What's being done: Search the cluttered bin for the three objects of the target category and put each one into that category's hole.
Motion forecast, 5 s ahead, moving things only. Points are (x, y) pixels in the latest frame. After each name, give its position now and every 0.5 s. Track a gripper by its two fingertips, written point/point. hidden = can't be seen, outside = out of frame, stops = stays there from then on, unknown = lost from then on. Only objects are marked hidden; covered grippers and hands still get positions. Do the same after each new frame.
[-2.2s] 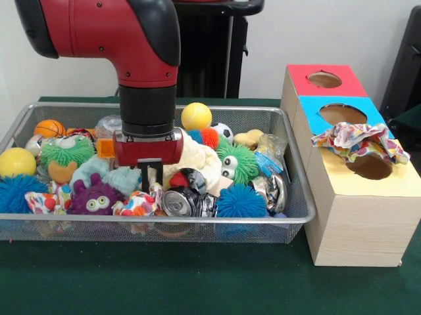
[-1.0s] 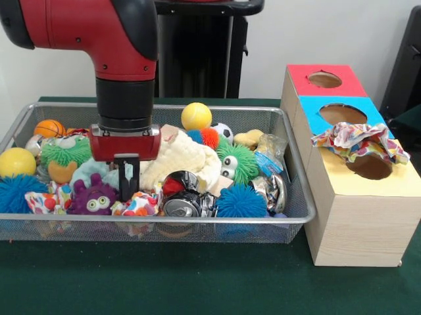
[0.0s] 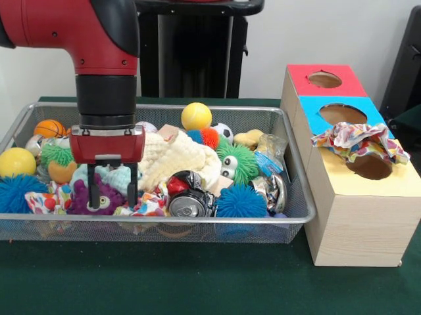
crumpled polka-dot paper wad: (142, 209) (146, 210) (162, 210) (176, 210) (183, 210) (185, 209) (189, 208) (196, 206) (195, 205) (209, 203) (212, 205)
crushed red and black soda can: (187, 196) (189, 196) (197, 194) (216, 195) (228, 196) (229, 196) (230, 196) (236, 196) (237, 197) (246, 197) (255, 198)
gripper: (125, 207)/(97, 208) (132, 208)/(104, 210) (146, 213)/(120, 214) (165, 208)/(140, 211) (174, 207)/(149, 209) (180, 204)/(156, 207) (189, 203)/(164, 206) (202, 200)/(176, 204) (199, 198)/(173, 202) (208, 194)/(181, 199) (198, 196)/(198, 196)

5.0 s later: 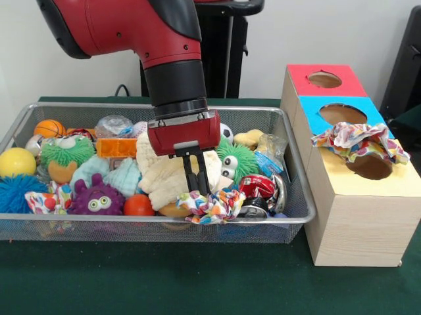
crumpled polka-dot paper wad: (212, 205) (210, 202) (202, 177) (250, 167) (257, 165) stops
gripper: (198, 195)/(198, 195) (196, 193)/(196, 193) (192, 163)/(192, 163) (188, 135)/(188, 135) (189, 125)/(189, 125) (214, 117)/(189, 121) (226, 118)/(202, 123) (243, 133)/(218, 137) (263, 135)/(238, 140) (270, 136)/(245, 140) (264, 138)/(240, 141)

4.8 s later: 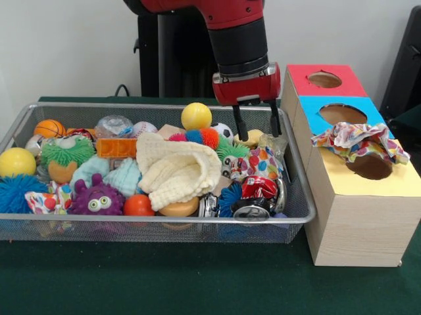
crumpled polka-dot paper wad: (257, 165) (257, 165) (257, 165) (257, 165) (257, 165) (258, 165) (259, 166) (259, 166) (258, 167) (252, 168) (245, 168)
gripper: (269, 136)/(245, 140) (257, 140)/(233, 143) (243, 146)/(219, 148) (223, 159)/(197, 161) (228, 162)/(204, 163) (254, 156)/(230, 158) (268, 154)/(245, 157) (273, 154)/(249, 157) (263, 154)/(239, 155) (249, 152)/(225, 153) (240, 158)/(216, 158)

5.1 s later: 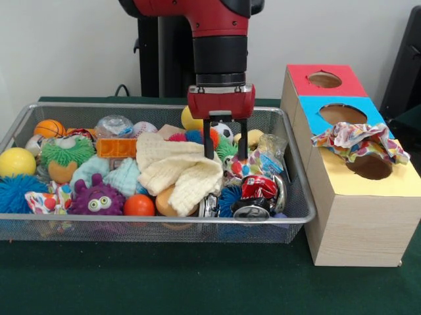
crumpled polka-dot paper wad: (244, 168) (240, 168) (249, 171) (258, 173) (262, 174) (264, 168) (256, 142) (247, 108) (245, 79) (260, 67) (282, 65)
gripper: (236, 158)/(211, 159) (226, 162)/(202, 162) (244, 168)/(220, 169) (265, 169)/(241, 171) (257, 170)/(257, 170) (261, 161)/(261, 161) (253, 134)/(253, 134) (240, 96)/(240, 96) (240, 68)/(240, 68) (252, 60)/(252, 60) (276, 57)/(276, 57)

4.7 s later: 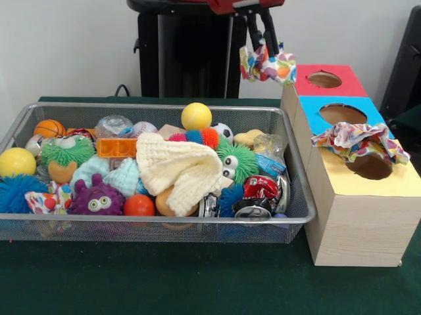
crumpled polka-dot paper wad: (268, 64) (290, 66) (307, 71) (324, 73) (336, 67) (348, 63) (363, 58) (354, 50) (337, 53) (333, 66) (350, 87)
gripper: (263, 56)/(263, 56) (285, 59)/(285, 59) (302, 66)/(302, 66) (319, 67)/(319, 67) (329, 60)/(329, 60) (343, 59)/(343, 59) (360, 47)/(360, 47) (347, 43)/(347, 43) (324, 40)/(324, 40) (327, 58)/(327, 58) (345, 78)/(345, 78)

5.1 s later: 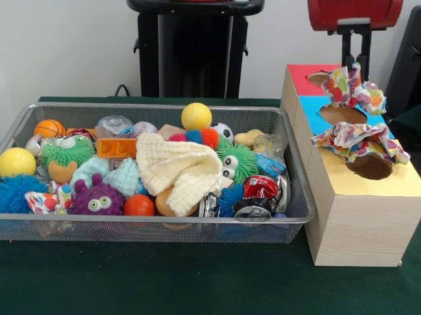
crumpled polka-dot paper wad: (353, 91) (355, 97) (357, 101) (356, 106) (351, 108) (346, 114) (340, 124) (343, 126) (346, 127) (343, 136) (337, 149)
long crumpled polka-dot paper: (360, 142) (360, 142) (360, 142) (360, 142) (360, 142) (360, 142) (363, 143) (370, 140) (376, 136) stops
gripper: (348, 81)/(348, 81) (349, 87)/(349, 87) (353, 92)/(353, 92) (351, 97)/(351, 97) (347, 99)/(347, 99) (340, 105)/(340, 105) (334, 114)/(334, 114) (336, 115)/(336, 115) (342, 115)/(342, 115) (340, 127)/(340, 127) (332, 144)/(332, 144)

